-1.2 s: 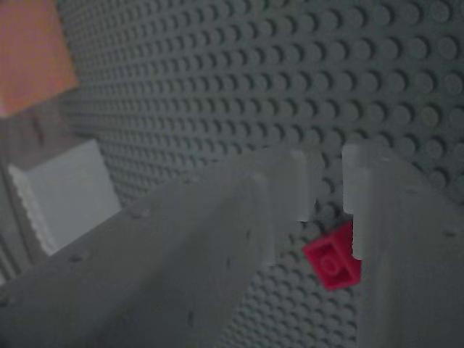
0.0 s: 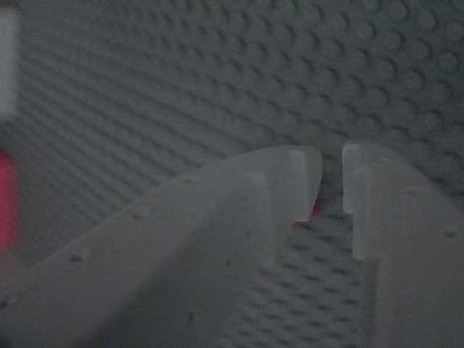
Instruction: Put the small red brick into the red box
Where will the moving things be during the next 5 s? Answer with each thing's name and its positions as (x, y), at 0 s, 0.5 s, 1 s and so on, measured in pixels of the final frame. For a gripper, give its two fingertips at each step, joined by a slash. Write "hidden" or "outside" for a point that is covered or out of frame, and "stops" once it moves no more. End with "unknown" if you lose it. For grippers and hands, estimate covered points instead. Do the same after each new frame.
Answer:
small red brick: (291, 201) (273, 172) (254, 144) (282, 144) (283, 154) (287, 162) (291, 165) (291, 165) (291, 165) hidden hidden
gripper: (320, 173)/(344, 170) (258, 169)/(344, 170) (197, 165)/(344, 170) (197, 165)/(344, 170) (198, 165)/(344, 170) (220, 167)/(345, 171) (243, 169)/(346, 171) (243, 169)/(346, 171) (243, 169)/(346, 171) (258, 169)/(345, 170) (282, 170)/(345, 170)

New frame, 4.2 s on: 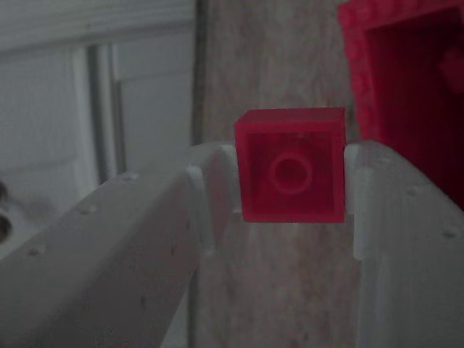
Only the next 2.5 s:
gripper: (243, 169)/(346, 170) (267, 170)/(345, 170) (292, 171)/(345, 170) (306, 171)/(344, 171) (313, 172)/(344, 171) (320, 173)/(344, 171)

